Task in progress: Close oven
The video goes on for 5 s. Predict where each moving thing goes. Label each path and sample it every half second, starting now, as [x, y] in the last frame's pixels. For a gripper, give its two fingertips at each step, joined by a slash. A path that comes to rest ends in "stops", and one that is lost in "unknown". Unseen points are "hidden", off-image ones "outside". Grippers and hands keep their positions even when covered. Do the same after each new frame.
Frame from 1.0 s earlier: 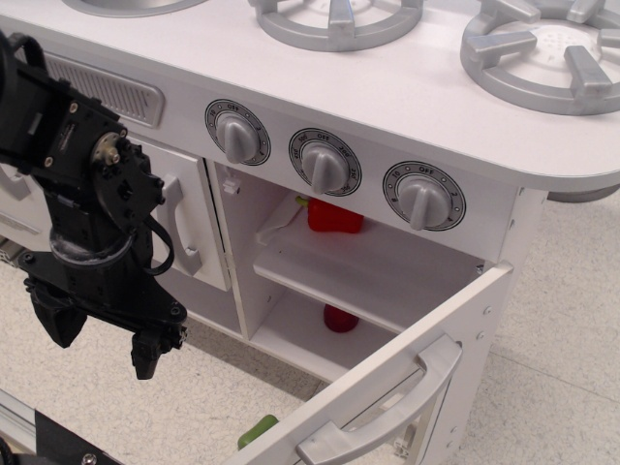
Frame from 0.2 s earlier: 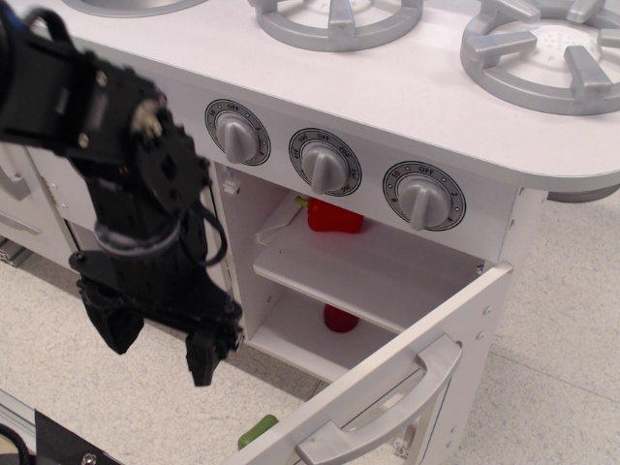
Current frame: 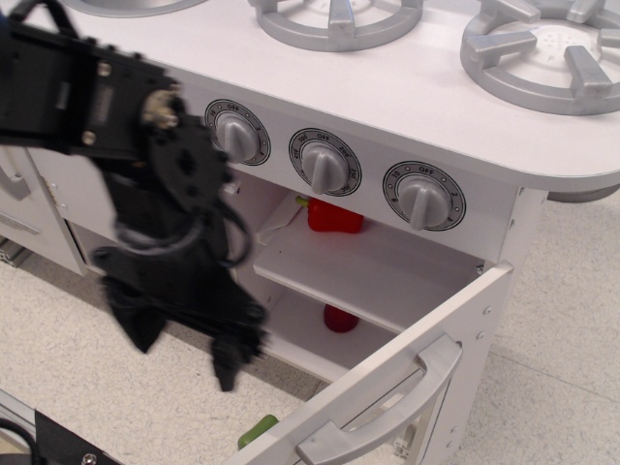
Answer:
white oven door with window and gray handle: [370, 438] [370, 438] [370, 438] [363, 430] [329, 389] [326, 366] [326, 366] [330, 347] [339, 323] [345, 316] [352, 309]
black robot gripper: [143, 352]/[227, 390] [209, 372]/[282, 423] [230, 424]/[296, 463] [214, 398]/[280, 450] [187, 327]/[254, 373] [154, 336]/[227, 378] [175, 363]/[247, 391] [189, 329]/[260, 353] [210, 292]/[282, 309] [178, 289]/[252, 309] [146, 286]/[222, 308]

